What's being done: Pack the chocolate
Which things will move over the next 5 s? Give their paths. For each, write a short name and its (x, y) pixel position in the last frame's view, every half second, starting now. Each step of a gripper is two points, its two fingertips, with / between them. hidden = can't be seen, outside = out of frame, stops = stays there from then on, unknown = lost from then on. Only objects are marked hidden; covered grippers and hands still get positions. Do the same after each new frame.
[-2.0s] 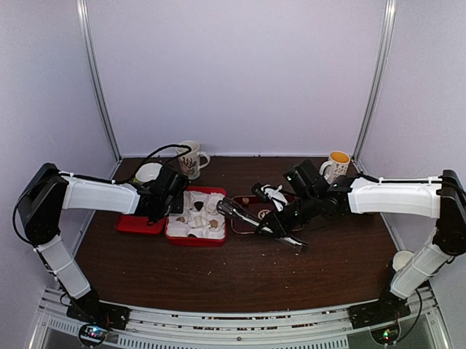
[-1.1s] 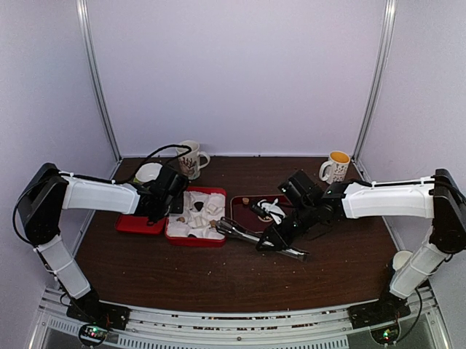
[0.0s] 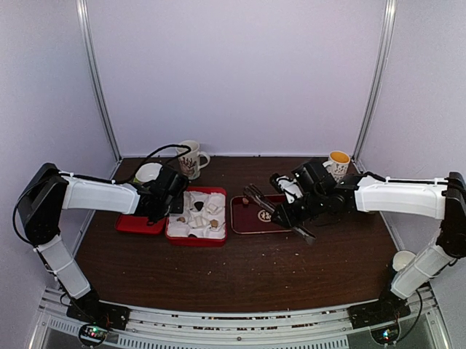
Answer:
metal tongs: (279, 213) (269, 219) (264, 219) (263, 218) (268, 220) (275, 222) (276, 221) (272, 226) (260, 239) (260, 239) (262, 233)
small brown chocolate: (245, 201) (245, 201) (245, 201) (246, 201) (250, 199) (253, 200) (250, 199) (239, 205) (219, 224) (219, 228) hidden
robot's right gripper: (271, 220)/(278, 217) (266, 227)/(275, 224) (260, 224)/(269, 221) (259, 223)/(268, 220) (263, 224)/(270, 222) (275, 226)/(281, 223) (275, 224)/(280, 221) (267, 231)/(272, 227) (256, 251)/(260, 246) stops

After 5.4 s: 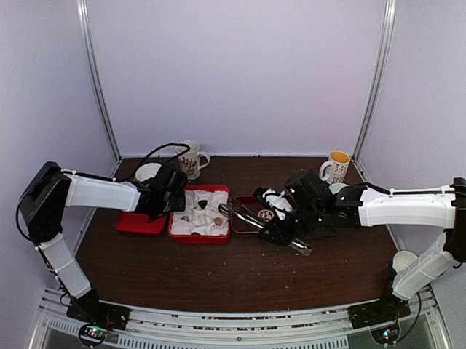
metal tongs: (264, 228) (283, 219) (293, 219) (296, 221) (294, 220) (292, 220) (291, 220) stops
robot's left gripper: (174, 198)/(174, 198) (177, 204)/(178, 203) (173, 202)/(177, 201) (169, 193)/(177, 191) (156, 183)/(169, 182) (119, 188)/(134, 185) (97, 208)/(111, 202) (102, 220)/(115, 214) (112, 219)/(119, 216) (116, 221)/(120, 220) (115, 220)/(115, 220)
robot's right gripper: (259, 235)/(266, 229) (280, 222)/(288, 218) (288, 223)/(297, 220) (290, 228)/(299, 225) (288, 225)/(298, 223) (287, 223)/(301, 221) (283, 221)/(301, 219) (282, 219)/(300, 217) (280, 216)/(296, 214) (281, 211)/(297, 209) (282, 210)/(298, 208)

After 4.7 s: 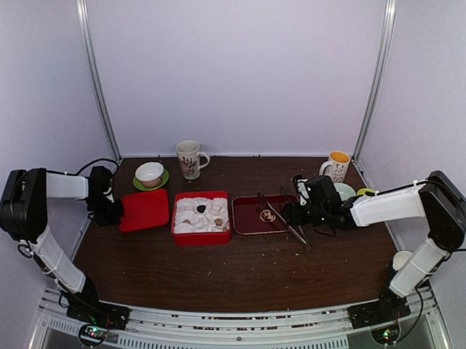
red square lid: (144, 210) (139, 210) (139, 214) (139, 214) (139, 214) (139, 214) (139, 214) (137, 213) (131, 202) (128, 178) (142, 160)
robot's left gripper: (119, 222)/(119, 222) (112, 215)/(113, 215) (104, 203)/(105, 203) (102, 208)/(111, 207) (103, 224)/(121, 220) (113, 233)/(126, 230) (109, 235)/(119, 232) (114, 232)/(115, 231) (104, 219)/(105, 219) (99, 201)/(100, 201) (115, 185)/(116, 185)
robot's right gripper: (282, 212)/(298, 210) (282, 210)/(298, 208) (283, 210)/(298, 208) (282, 210)/(298, 208) (282, 209)/(298, 207) (282, 209)/(298, 207) (283, 209)/(298, 207) (283, 207)/(299, 206) (283, 208)/(299, 206) (284, 205)/(299, 203) (283, 196)/(298, 193)

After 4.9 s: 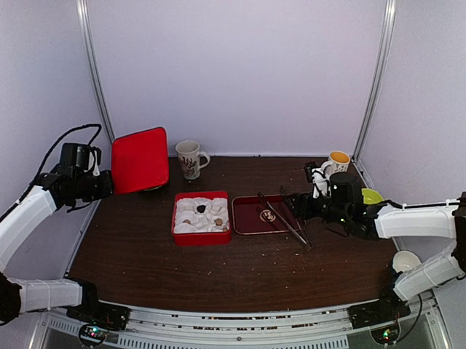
red square lid: (140, 161) (156, 155) (170, 154) (187, 155) (198, 156) (198, 167) (194, 169) (194, 173) (194, 175) (194, 178) (194, 182)
robot's left gripper: (113, 186)/(113, 186) (128, 175)/(128, 175) (141, 177)/(142, 177) (158, 178)/(159, 178) (165, 179)/(165, 179) (161, 187)/(161, 187) (158, 189)/(159, 189) (157, 191)/(158, 191) (158, 192)/(158, 192) stops
robot's right gripper: (283, 198)/(298, 195) (285, 169)/(306, 167) (274, 162)/(292, 152) (257, 203)/(272, 165) (240, 224)/(244, 187) (240, 221)/(244, 188) (240, 212)/(247, 179) (231, 208)/(237, 177) (226, 207)/(230, 180) (215, 207)/(214, 188) (210, 208)/(209, 195)

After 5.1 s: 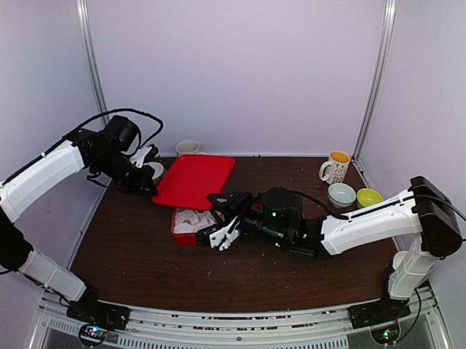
red square lid: (194, 182) (199, 188) (205, 182) (218, 175) (237, 165) (239, 172) (231, 178) (216, 183) (210, 193) (222, 203) (227, 206)
robot's left gripper: (156, 194)/(156, 194) (152, 190)/(162, 191) (139, 158)/(156, 160) (112, 134)/(134, 137) (117, 145)/(141, 147) (112, 159)/(136, 161) (119, 174)/(143, 174) (138, 174)/(154, 173) (161, 190)/(172, 188) (165, 197)/(179, 196) (167, 199)/(182, 199)
robot's right gripper: (210, 208)/(208, 197) (210, 209)/(209, 205) (215, 204)/(215, 200) (236, 184)/(238, 180) (249, 168)/(250, 165) (249, 167)/(250, 166) (242, 163)/(243, 162) (227, 164)/(228, 164) (224, 165)/(224, 165) (248, 178)/(248, 178) (258, 188)/(258, 191)

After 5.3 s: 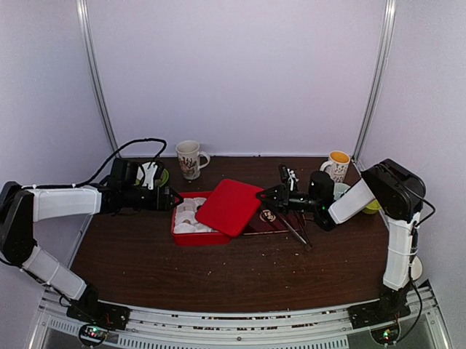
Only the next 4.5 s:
metal tongs: (288, 219) (288, 219) (289, 219) (291, 218) (293, 217) (295, 216) stops
red square lid: (229, 207) (230, 209) (230, 210) (233, 209) (235, 209) (237, 209) (239, 209) (236, 208) (235, 208) (237, 214)
robot's left gripper: (168, 200)/(183, 201) (171, 201)/(187, 203) (175, 204)/(191, 205) (177, 203)/(193, 205) (177, 204)/(193, 206) (177, 203)/(194, 205) (185, 202)/(200, 203) (196, 204)/(210, 204) (204, 205)/(216, 204) (211, 204)/(222, 201)
robot's right gripper: (257, 194)/(259, 197) (258, 201)/(261, 205) (258, 203)/(262, 208) (257, 199)/(264, 207) (257, 197)/(267, 206) (258, 199)/(271, 207) (256, 202)/(270, 210) (250, 195)/(266, 203) (250, 199)/(265, 206) (248, 200)/(264, 207)

